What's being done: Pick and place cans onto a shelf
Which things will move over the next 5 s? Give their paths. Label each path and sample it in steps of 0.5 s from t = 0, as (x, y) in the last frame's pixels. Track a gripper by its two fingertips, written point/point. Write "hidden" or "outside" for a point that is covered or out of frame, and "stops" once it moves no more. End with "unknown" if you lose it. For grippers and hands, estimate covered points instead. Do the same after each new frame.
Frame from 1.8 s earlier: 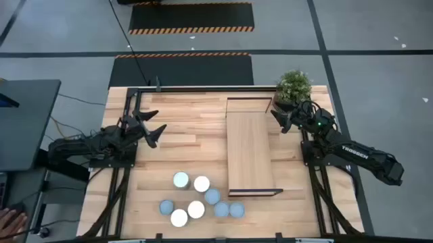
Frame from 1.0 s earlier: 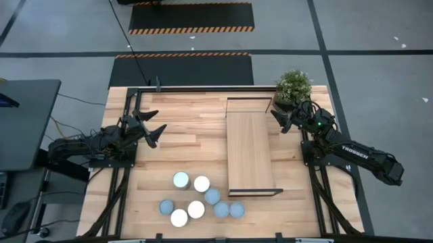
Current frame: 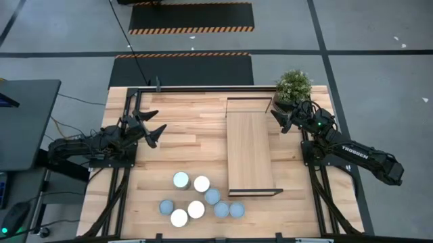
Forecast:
robot's left gripper: (159, 111)/(167, 124) (159, 111)/(167, 124) (159, 111)/(167, 124) (160, 112)/(164, 122) (158, 110)/(164, 120) (154, 107)/(163, 119) (152, 104)/(160, 116) (159, 112)/(163, 129) (165, 115)/(169, 131) stops
robot's right gripper: (271, 110)/(275, 102) (271, 110)/(275, 102) (271, 110)/(275, 102) (278, 102)/(281, 95) (278, 102)/(281, 95) (275, 107)/(276, 98) (263, 111)/(264, 101) (247, 123)/(247, 111) (230, 140)/(230, 126) (219, 150)/(218, 135) (207, 163)/(205, 149)

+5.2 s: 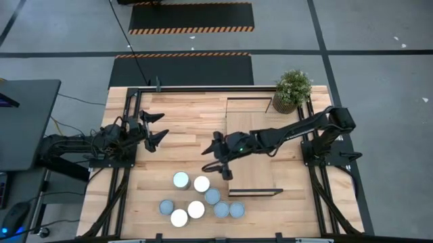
pale green can with silver lid: (181, 181) (181, 181) (181, 181) (181, 181) (181, 181) (181, 181) (181, 181) (182, 180) (183, 178) (185, 175) (192, 164)
robot's left gripper: (165, 115)/(169, 130) (165, 114)/(169, 129) (165, 114)/(170, 129) (173, 130)/(171, 147) (179, 139)/(176, 158) (184, 150)/(180, 170) (186, 162)/(183, 181) (170, 164)/(171, 182) (169, 172)/(172, 189) (178, 164)/(182, 181) (187, 155)/(191, 172)
robot's right gripper: (205, 170)/(202, 155) (202, 181)/(198, 165) (201, 188)/(196, 169) (199, 185)/(194, 166) (199, 181)/(194, 163) (201, 192)/(195, 173) (208, 183)/(204, 165) (207, 179)/(204, 160) (207, 176)/(204, 157) (207, 176)/(204, 157) (213, 172)/(209, 153)

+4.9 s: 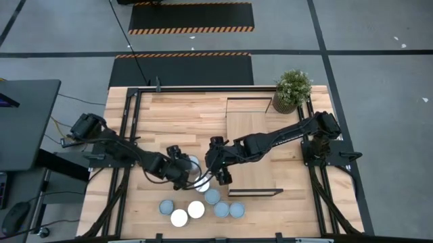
pale green can with silver lid: (192, 165) (194, 162) (194, 161) (196, 157) (203, 153) (206, 152) (207, 153) (207, 153) (207, 153) (207, 153) hidden
robot's left gripper: (185, 156)/(189, 173) (196, 153)/(199, 170) (197, 154)/(199, 171) (199, 151)/(201, 164) (207, 148)/(209, 162) (210, 145)/(211, 161) (206, 145)/(207, 162) (195, 143)/(197, 160) (183, 140)/(187, 158) (183, 134)/(186, 153) (182, 130)/(185, 149)
robot's right gripper: (211, 174)/(207, 155) (216, 165)/(214, 146) (216, 161)/(214, 142) (222, 160)/(220, 142) (224, 156)/(223, 139) (223, 157)/(221, 140) (222, 158)/(220, 140) (218, 158)/(216, 140) (209, 162)/(207, 144) (201, 162)/(198, 144) (203, 164)/(200, 146)

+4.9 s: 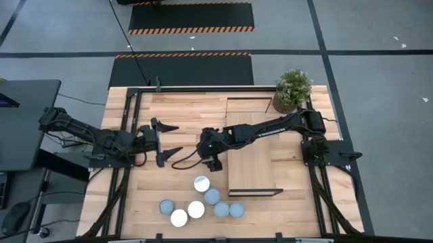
robot's right gripper: (203, 164)/(200, 146) (206, 162)/(203, 145) (208, 161)/(206, 146) (206, 158)/(205, 143) (213, 138)/(215, 123) (232, 126)/(240, 115) (237, 126)/(247, 115) (236, 125)/(246, 113) (237, 125)/(246, 113) (238, 124)/(247, 113) (239, 134)/(240, 120)

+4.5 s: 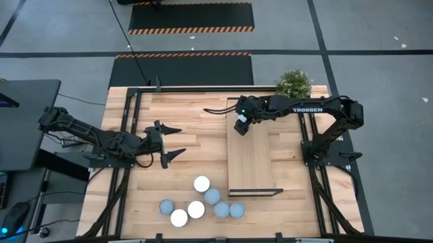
pale green can with silver lid: (244, 119) (244, 119) (244, 120) (244, 121) (243, 126) (242, 130) (242, 130) (244, 127) stops
robot's right gripper: (238, 124)/(247, 113) (239, 134)/(240, 120) (240, 133)/(243, 117) (237, 127)/(247, 115) (239, 127)/(247, 116) (241, 136)/(240, 122) (240, 137)/(241, 121) (237, 131)/(245, 117) (241, 134)/(245, 121) (243, 135)/(244, 120) (242, 134)/(248, 119)

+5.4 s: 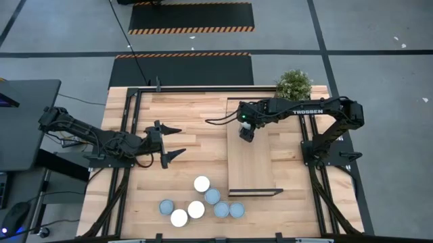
pale green can with silver lid: (247, 126) (247, 124) (246, 122) (249, 121) (253, 121) (255, 121) (255, 120) (256, 120) hidden hidden hidden
robot's right gripper: (244, 131)/(251, 118) (244, 129)/(252, 116) (240, 126)/(248, 113) (244, 121)/(254, 109) (248, 121)/(258, 110) (248, 121)/(258, 109) (248, 120)/(258, 109) (248, 121)/(257, 109) (240, 123)/(249, 111) (229, 136)/(234, 121) (220, 157)/(221, 140)

